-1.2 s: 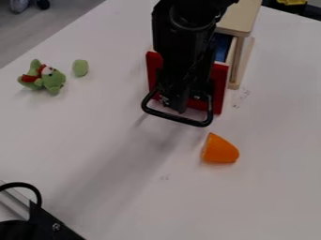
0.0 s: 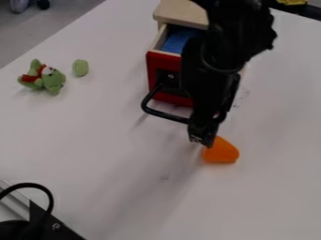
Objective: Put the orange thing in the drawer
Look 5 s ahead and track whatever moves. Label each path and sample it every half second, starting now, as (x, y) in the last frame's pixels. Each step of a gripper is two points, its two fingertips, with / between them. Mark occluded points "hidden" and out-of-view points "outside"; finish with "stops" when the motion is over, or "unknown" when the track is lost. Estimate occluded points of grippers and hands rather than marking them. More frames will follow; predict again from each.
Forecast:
orange toy carrot piece: (220, 149) (220, 149) (219, 151) (218, 151) (217, 156) (219, 155) (227, 110) (225, 55) (209, 35) (201, 43) (196, 50)
black robot gripper: (201, 145)/(207, 133) (211, 169)/(220, 147) (218, 171)/(226, 148) (219, 169)/(227, 149) (219, 175)/(227, 155) (223, 175)/(230, 155) (233, 130)/(237, 112) (233, 72)/(236, 57) (216, 49)/(219, 36) (206, 55)/(209, 42) (200, 58)/(203, 45)

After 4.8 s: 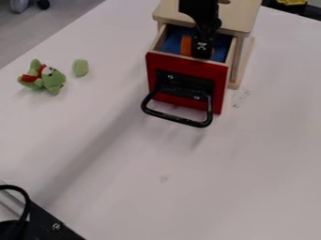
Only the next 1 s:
orange toy carrot piece: (197, 48) (196, 54) (196, 56)
black robot gripper: (201, 58)/(204, 46) (199, 58)/(203, 43) (186, 35)/(191, 22)

